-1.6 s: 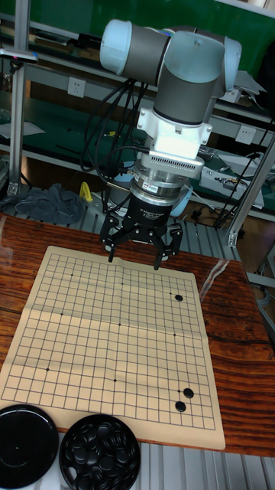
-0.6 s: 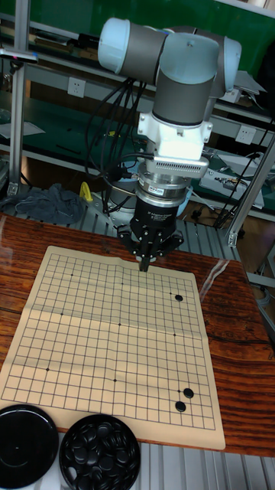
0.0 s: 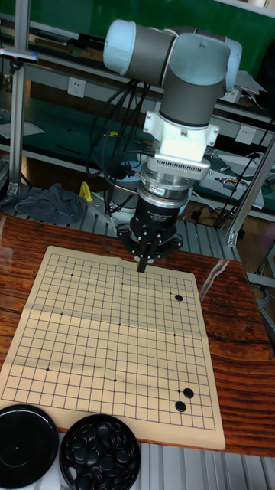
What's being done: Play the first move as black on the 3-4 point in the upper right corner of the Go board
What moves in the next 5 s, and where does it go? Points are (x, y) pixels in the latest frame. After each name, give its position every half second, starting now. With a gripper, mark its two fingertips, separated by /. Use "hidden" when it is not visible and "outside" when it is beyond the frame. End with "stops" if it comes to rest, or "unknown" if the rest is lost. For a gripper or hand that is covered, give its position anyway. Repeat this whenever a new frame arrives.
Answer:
black two-finger gripper: (139, 271)/(142, 272) (141, 271)/(144, 272) (143, 272)/(147, 273) (144, 273)/(148, 274) (145, 275)/(148, 276) (147, 279)/(151, 279) (148, 284)/(152, 285) (138, 292)/(141, 293) (123, 320)/(127, 321) (118, 336)/(123, 336) (122, 337)/(126, 338)

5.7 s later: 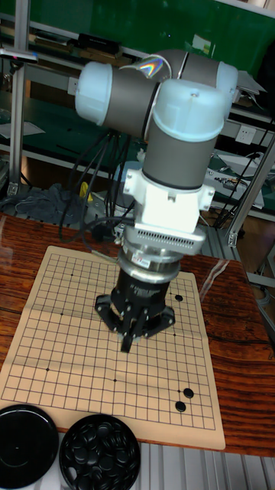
black two-finger gripper: (122, 351)/(127, 352) (112, 402)/(117, 403) (108, 428)/(116, 429) (109, 445)/(125, 445) (111, 441)/(131, 442) (110, 443)/(130, 444) (109, 451)/(129, 451) (109, 458)/(130, 458) (112, 452)/(133, 451) (115, 451)/(136, 449) (111, 458)/(132, 457)

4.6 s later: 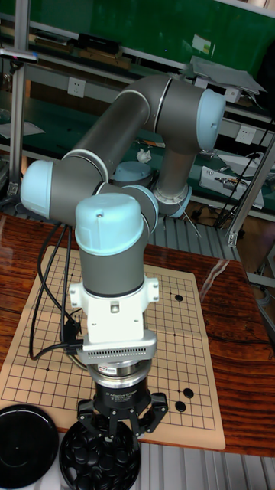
black two-finger gripper: (116, 451)/(136, 449) (110, 460)/(130, 459) (108, 465)/(128, 463) (107, 461)/(128, 459) (109, 461)/(130, 459) (111, 461)/(131, 459) (109, 462)/(129, 459) (110, 463)/(131, 460) (110, 460)/(131, 457) stops

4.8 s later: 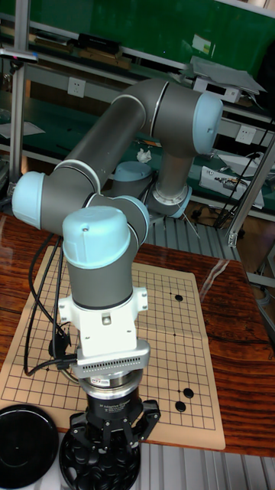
black Go stone: (122, 456) (122, 456) (122, 456) (122, 456) (122, 456) (123, 457) (123, 458) (123, 459) (122, 460) (122, 454) (122, 449)
black two-finger gripper: (110, 463)/(130, 460) (108, 459)/(129, 457) (107, 455)/(127, 453) (106, 453)/(126, 451) (104, 456)/(125, 455) (111, 459)/(131, 457) (113, 462)/(133, 460) (115, 463)/(130, 461) (117, 464)/(128, 462) (117, 457)/(127, 456) (118, 451)/(125, 450)

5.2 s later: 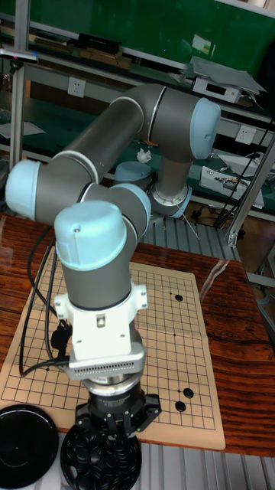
black Go stone: (122, 447) (119, 433) (116, 418) (115, 401) (114, 384) (112, 373) (111, 365) (109, 358) (132, 341) (145, 335) (145, 331)
black two-finger gripper: (118, 448)/(125, 448) (115, 434)/(122, 434) (113, 420)/(119, 420) (112, 403)/(118, 404) (110, 386)/(117, 388) (109, 375)/(116, 377) (107, 368)/(114, 369) (105, 360)/(112, 361) (129, 343)/(135, 345) (142, 337)/(148, 339) (142, 333)/(148, 334)

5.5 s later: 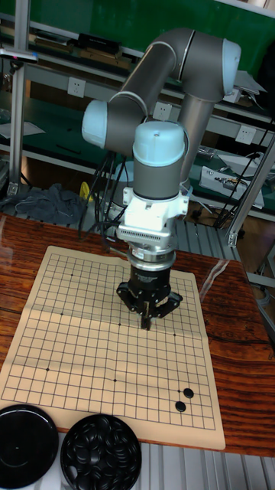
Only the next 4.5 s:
black Go stone: (145, 327) (162, 316) (161, 309) (160, 303) (153, 306) (159, 302) (165, 299) (164, 298) (164, 293) (164, 289)
black two-finger gripper: (143, 329)/(148, 330) (159, 317)/(165, 319) (158, 310)/(164, 312) (158, 305)/(163, 307) (151, 307)/(156, 309) (157, 304)/(162, 306) (162, 301)/(167, 302) (162, 300)/(167, 301) (161, 295)/(166, 296) (161, 291)/(166, 292)

